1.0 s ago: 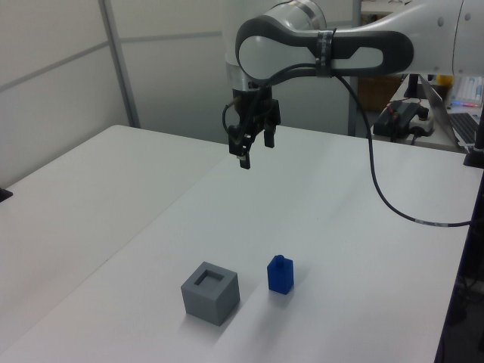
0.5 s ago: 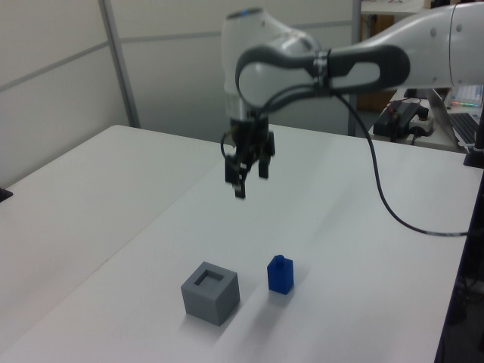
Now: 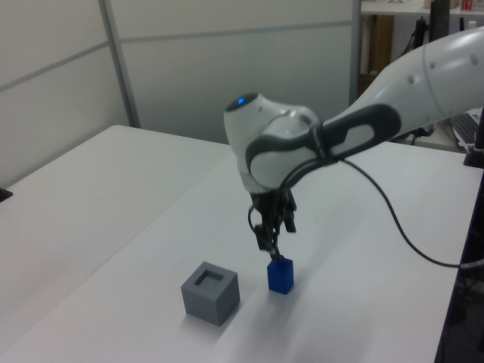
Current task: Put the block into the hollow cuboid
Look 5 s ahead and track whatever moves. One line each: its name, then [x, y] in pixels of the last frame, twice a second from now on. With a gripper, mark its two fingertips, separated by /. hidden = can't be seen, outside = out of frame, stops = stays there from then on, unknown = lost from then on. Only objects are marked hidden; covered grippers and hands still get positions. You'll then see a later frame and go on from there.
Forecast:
blue block: [281, 275] [281, 275] [272, 263] [252, 237] [218, 248] [203, 260] [207, 268] [210, 272] stops
gripper: [290, 231]/[275, 255] [292, 256]/[278, 282] [287, 264]/[280, 278] [267, 231]/[258, 244] [232, 232]/[221, 246] [211, 251]/[199, 264] [215, 258]/[201, 272] [223, 261]/[208, 276] [227, 226]/[200, 249] [290, 136]/[266, 154] [300, 136]/[278, 155]

